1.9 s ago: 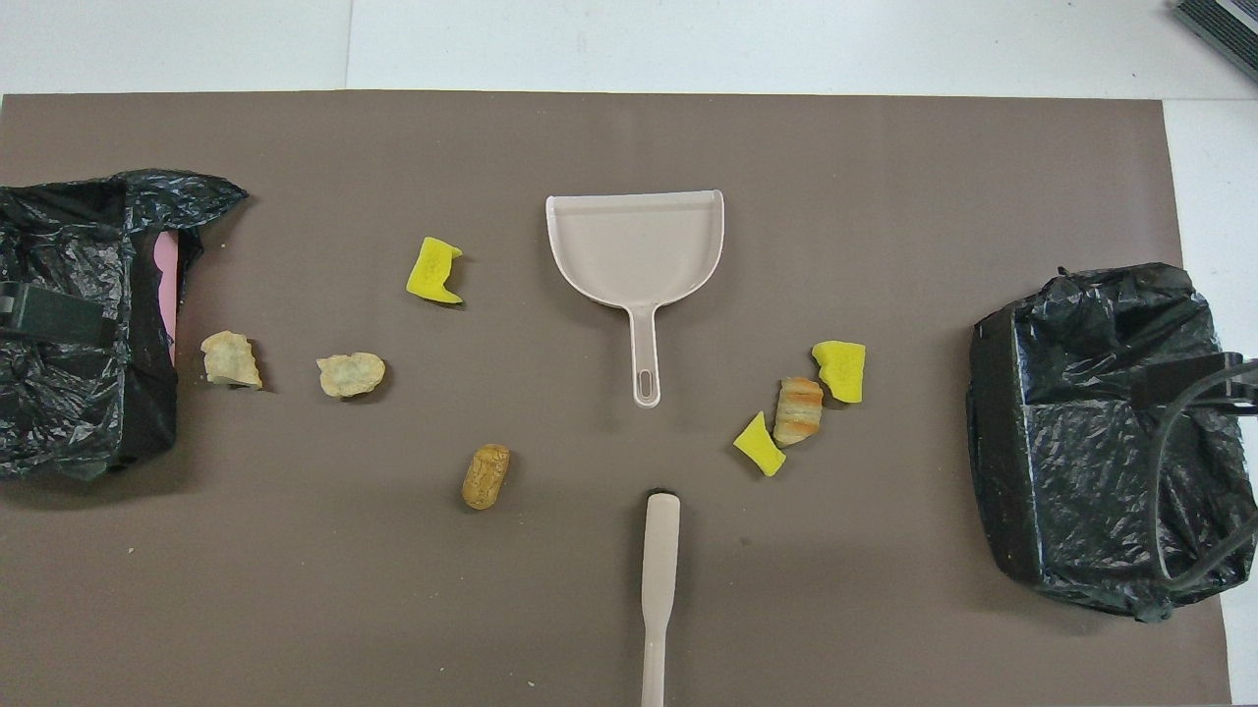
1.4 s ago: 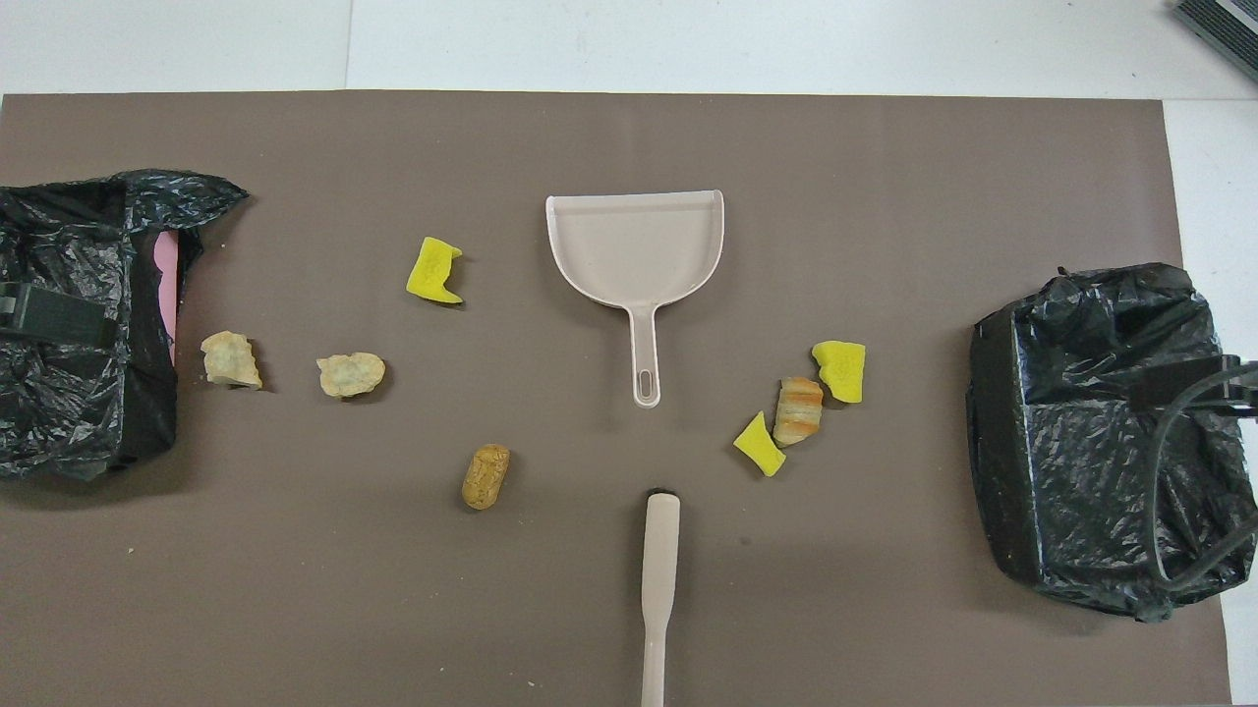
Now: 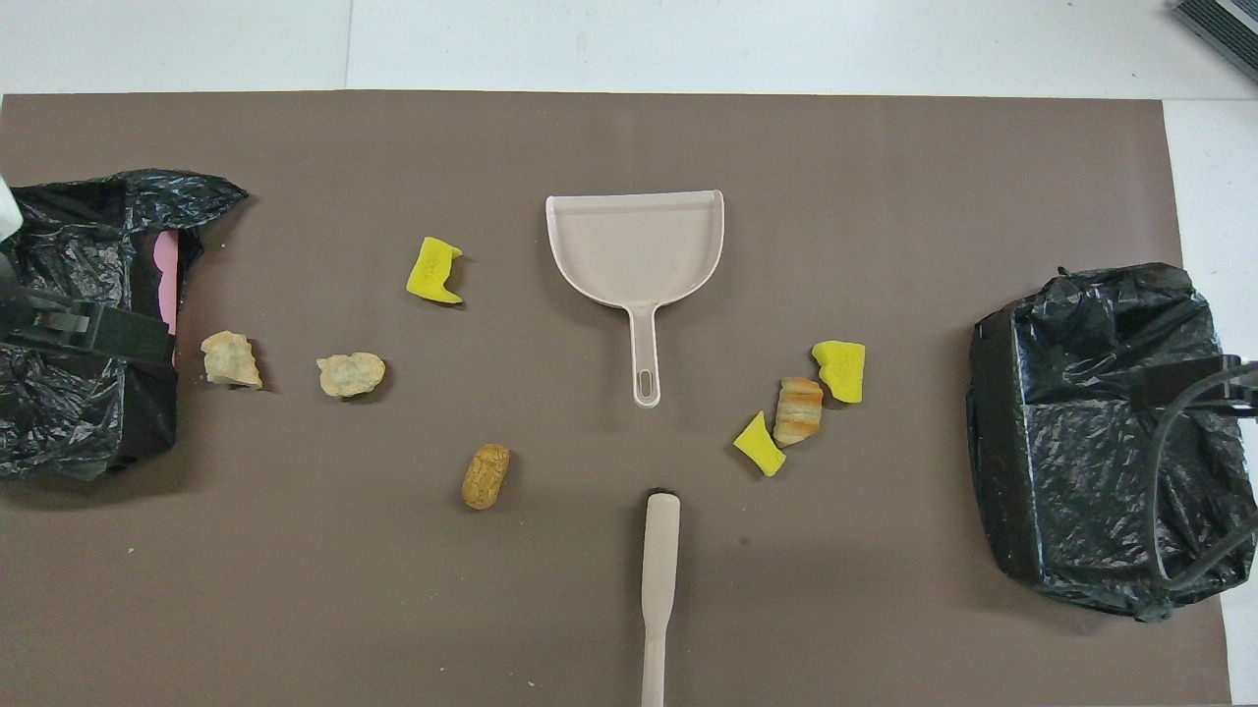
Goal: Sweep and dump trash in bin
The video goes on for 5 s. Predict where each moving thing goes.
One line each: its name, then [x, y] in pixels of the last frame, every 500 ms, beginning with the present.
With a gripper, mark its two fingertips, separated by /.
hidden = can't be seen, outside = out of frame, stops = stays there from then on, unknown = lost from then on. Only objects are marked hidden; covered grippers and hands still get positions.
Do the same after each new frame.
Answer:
beige hand brush: [658, 609] [658, 609] [658, 609] [658, 609] [658, 609] [658, 609] [658, 609] [658, 609] [655, 608] [628, 587] [525, 541]
robot's left gripper: [162, 347]/[43, 329] [253, 385]/[136, 364] [418, 445]/[311, 428] [537, 496]/[440, 484] [616, 564]/[528, 550] [670, 627]/[592, 609] [677, 666]/[600, 649] [680, 692]/[609, 673] [655, 679]/[632, 674] [641, 663]/[620, 660] [532, 615]/[509, 614]
robot's right gripper: [1256, 409]/[1140, 398] outside/[1142, 399] outside/[1142, 399] outside/[1142, 399] outside/[1142, 399] outside/[1142, 400] [1255, 411]/[1138, 401] [1252, 413]/[1135, 402] [1249, 415]/[1133, 404] [1247, 417]/[1132, 406] [1201, 405]/[1090, 396]

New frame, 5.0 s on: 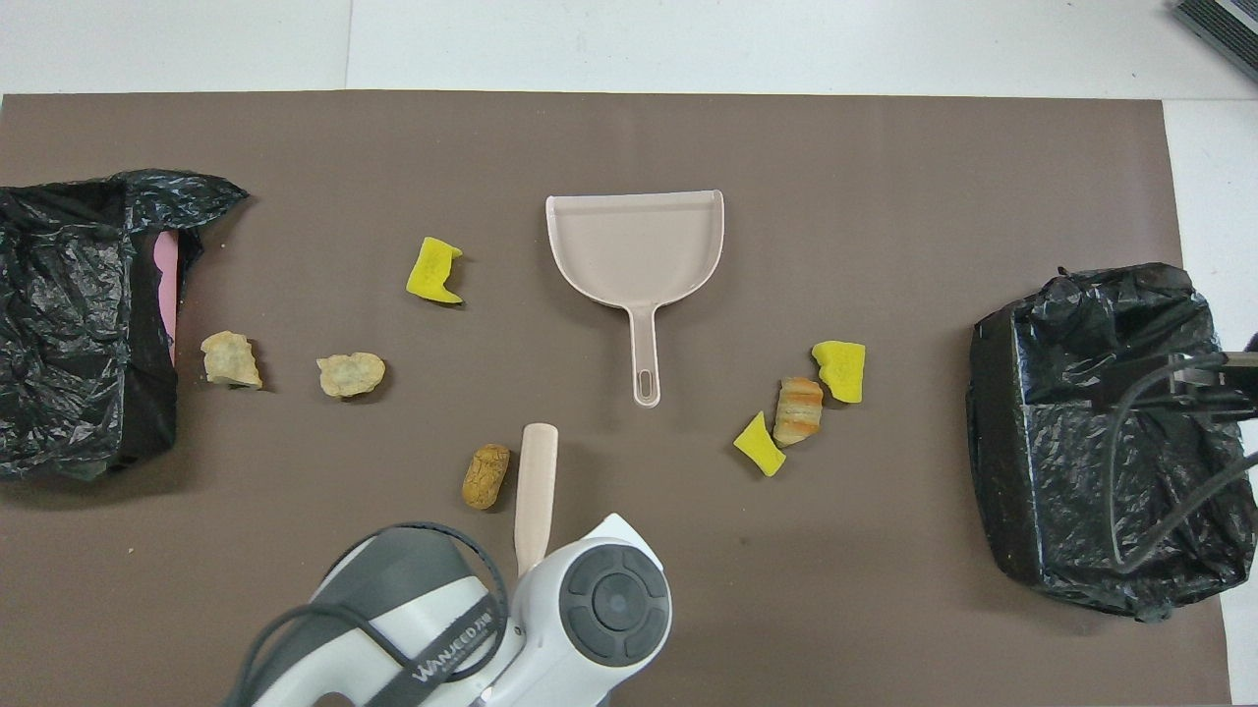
beige dustpan: [637, 259] [637, 259] [637, 259] [637, 259] [637, 257] [636, 257] [643, 302] [665, 407] [635, 434] [641, 435] [654, 432]
beige hand brush: [531, 546] [386, 435] [252, 369] [210, 384] [205, 403] [199, 411] [207, 424] [234, 439] [328, 445] [405, 450] [445, 448]
pale striped pastry piece: [230, 359] [230, 359] hidden hidden hidden hidden hidden [261, 357] [362, 350] [451, 338] [489, 325]
pale striped pastry piece: [350, 373] [350, 373] [350, 373] [350, 373] [350, 373] [350, 373] [350, 373] [350, 373] [407, 380] [476, 386] [503, 388]
robot's left gripper: [537, 619]/[514, 619] [406, 479]/[381, 483] [259, 431]/[232, 436] [232, 443]/[205, 447] [220, 472]/[194, 476] [217, 478]/[191, 482] [209, 493]/[183, 497] [242, 506]/[217, 510] [336, 502]/[313, 502] [413, 514]/[391, 511] [446, 508]/[424, 504]
robot's right gripper: [1208, 407]/[1096, 398] [920, 339]/[832, 328] [730, 348]/[654, 338] [688, 357]/[616, 359] [670, 355]/[634, 357] [683, 332]/[660, 341] [749, 357]/[733, 378] [790, 418]/[785, 444] [754, 431]/[752, 456] [757, 432]/[755, 457] [791, 436]/[786, 461]

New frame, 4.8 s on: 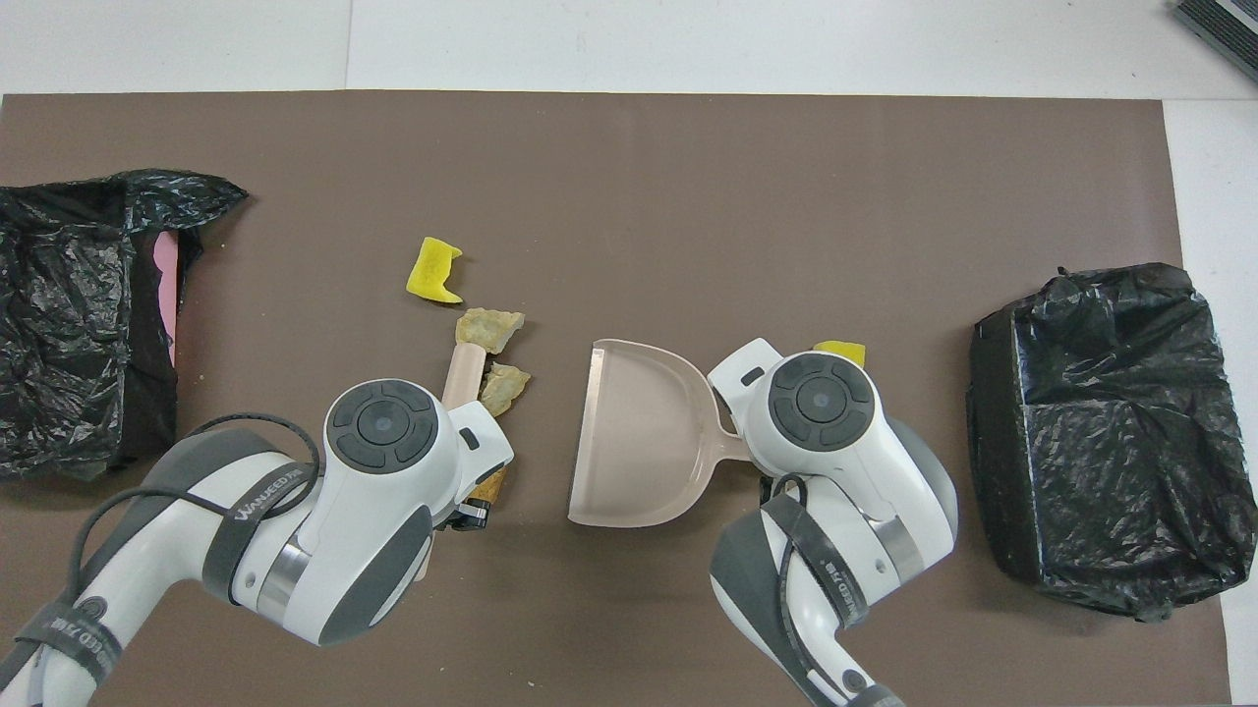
beige dustpan: [653, 436] [657, 424] [628, 426] [627, 426] [631, 430] [635, 445] [642, 456] stops
beige hand brush: [444, 454] [446, 438] [438, 442] [522, 490] [535, 492] [438, 481] [348, 352] [350, 297] [377, 308] [419, 354] [482, 435]
yellow and green sponge piece: [434, 271] [434, 271] [434, 271] [434, 271] [434, 271] [434, 271] [434, 271] [438, 276] [446, 286] [487, 333] [571, 400]
pale striped pastry piece: [487, 328] [491, 318] [488, 320] [489, 324] [489, 324] [489, 324] [489, 324] [490, 325] [492, 327] [522, 342] [580, 363]
pale striped pastry piece: [503, 389] [503, 385] [497, 381] [583, 421] [614, 444] [618, 459] [625, 470] stops
golden brown oval bread: [485, 475] [485, 475] [485, 475] hidden hidden [537, 552] stops
robot's left gripper: [441, 516]/[420, 513] [441, 502]/[421, 498] [433, 504]/[412, 500] [507, 557]/[487, 550] [524, 567]/[502, 562] [477, 559]/[454, 563] [347, 420]/[324, 419] [334, 323]/[313, 317] [348, 346]/[330, 337] [392, 413]/[375, 403] [460, 507]/[444, 496]
robot's right gripper: [775, 439]/[771, 464] [783, 436]/[778, 462] [748, 441]/[742, 467] [747, 440]/[741, 465] [749, 441]/[743, 466] [756, 433]/[755, 458] [763, 441]/[764, 466] stops

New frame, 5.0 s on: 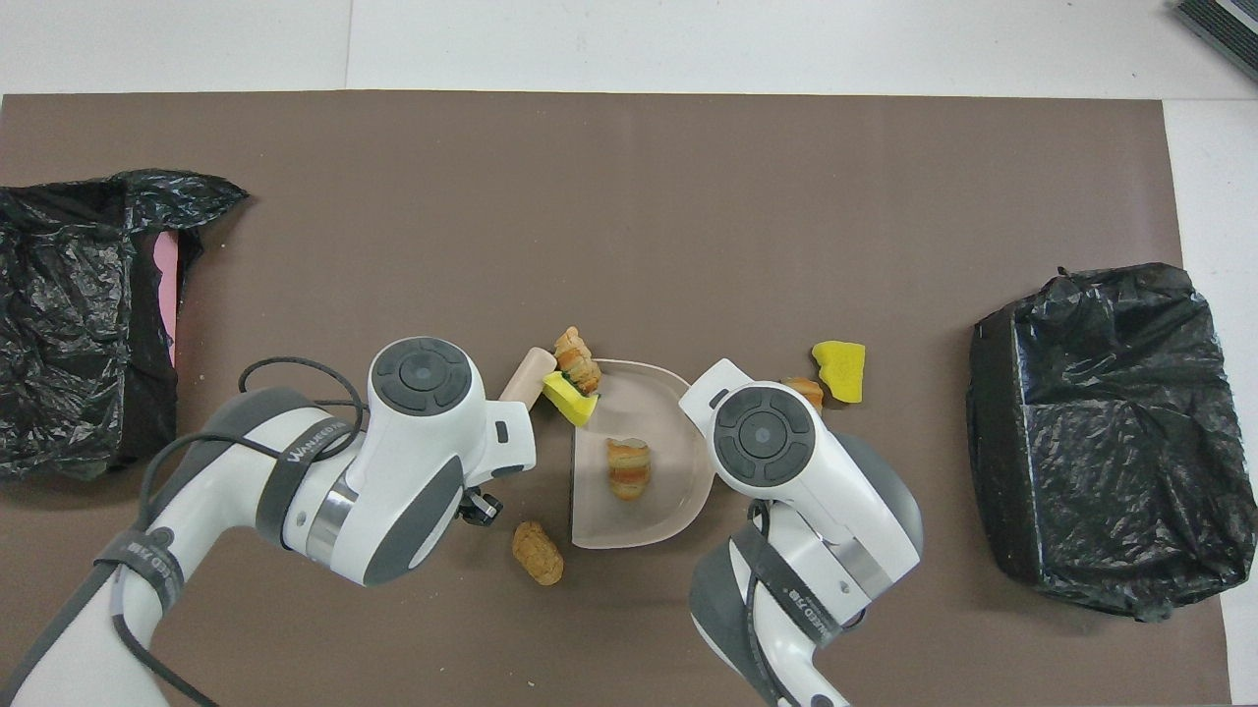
beige dustpan: [645, 454] [645, 454] [655, 452] [653, 483] [655, 499] [655, 501] [655, 501] [655, 501] [685, 461] [777, 398] [1012, 377]
beige hand brush: [480, 432] [532, 490] [493, 525] [466, 569] [510, 598] [561, 603] [616, 586] [597, 593] [552, 577] [575, 599] [592, 617]
yellow and green sponge piece: [568, 399] [638, 423] [654, 423] [651, 453] [652, 470] [652, 471] [669, 468] [670, 467] [703, 431] [800, 365] [1040, 350]
pale striped pastry piece: [578, 361] [632, 387] [639, 389] [632, 420] [633, 436] [631, 438] [631, 438] [631, 438] [667, 402] [758, 330] [992, 308]
pale striped pastry piece: [627, 467] [629, 469] [639, 468] [641, 498] [639, 515] [640, 516] [674, 513] [680, 514] [709, 482] [798, 428] [1024, 417]
golden brown oval bread: [537, 552] hidden [537, 552] hidden [538, 551] [557, 540] [632, 514] [641, 513] [668, 476] [753, 414] [979, 396]
robot's left gripper: [456, 504]/[440, 492] [525, 576]/[507, 565] [491, 595]/[468, 593] [481, 641]/[458, 648] [546, 673]/[526, 683] [596, 666]/[578, 678] [638, 661]/[618, 666] [630, 666]/[609, 671] [568, 648]/[546, 652] [590, 667]/[568, 670] [609, 695]/[588, 697]
robot's right gripper: [767, 441]/[768, 466] [768, 442]/[768, 467] [770, 420]/[773, 445] [769, 428]/[777, 452] [770, 457]/[776, 482] [768, 457]/[775, 482] [769, 457]/[775, 482] [769, 457]/[775, 482] [800, 439]/[803, 464] [892, 384]/[892, 412] [1178, 386]/[1175, 417]

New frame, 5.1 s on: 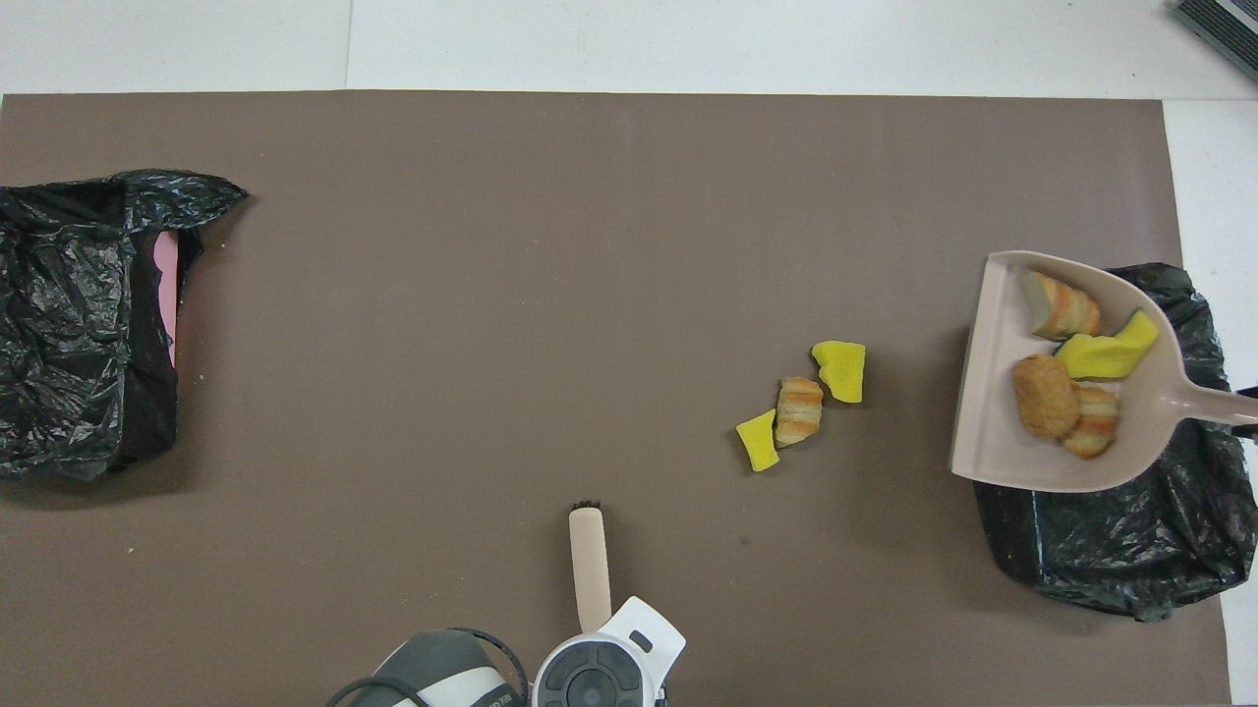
beige dustpan: [1079, 375] [1204, 453] [1234, 467] [1255, 476] [1256, 482] [1255, 482] [1240, 483] [1219, 478] [1106, 451] [935, 396] [792, 327]
yellow and green sponge piece: [1109, 350] [1225, 408] [1225, 420] [1229, 447] [1224, 474] [1167, 484] [1124, 488] [1084, 489] [1064, 487] [1065, 487] hidden
pale striped pastry piece: [1059, 306] [1166, 378] [1161, 401] [1173, 421] [1180, 429] [1118, 441] [1089, 444] [1082, 449] [1081, 454] hidden hidden
pale striped pastry piece: [1089, 418] [1231, 475] [1238, 484] [1238, 501] [1195, 518] [1133, 517] [1122, 519] hidden hidden [1122, 517] hidden
golden brown oval bread: [1044, 395] [1172, 461] [1180, 478] [1162, 494] [1095, 540] [1081, 550] [1081, 550] [1081, 550] [1081, 550] [1081, 550] hidden
robot's left gripper: [614, 697]/[592, 699] [613, 697]/[592, 699] [651, 616]/[574, 615] [587, 422]/[507, 421] [407, 334]/[310, 323] [175, 350]/[54, 335] [102, 325]/outside [63, 351]/outside [62, 352]/outside [48, 350]/outside [66, 351]/outside
robot's right gripper: [1252, 398]/[1249, 430] outside outside outside outside outside outside outside outside [1096, 490]/[1073, 519] [887, 462]/[857, 477]

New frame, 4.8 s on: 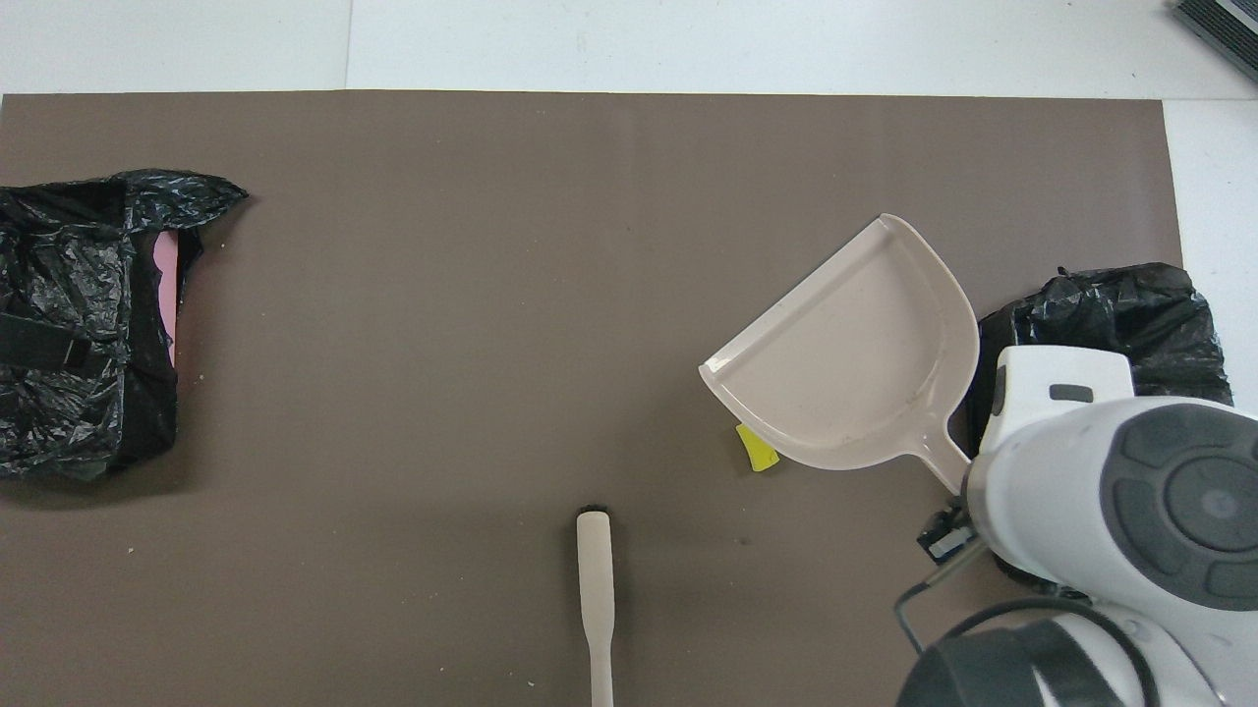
beige dustpan: [863, 361] [715, 290] [605, 251] [580, 244] stops
robot's left gripper: [72, 352]/outside [62, 351]/outside [54, 351]/outside [54, 351]/outside [54, 351]/outside [54, 351]/outside [57, 351]/outside [78, 365]/outside [277, 330]/[163, 318] [441, 313]/[344, 311] [534, 301]/[450, 303]
robot's right gripper: [990, 484]/[962, 506] [773, 426]/[744, 436] [634, 371]/[606, 374] [590, 358]/[565, 359] [605, 340]/[560, 342] [617, 390]/[543, 399] [630, 541]/[548, 557] [635, 673]/[556, 694] [645, 692]/outside [627, 696]/[598, 705] [631, 690]/[610, 697]

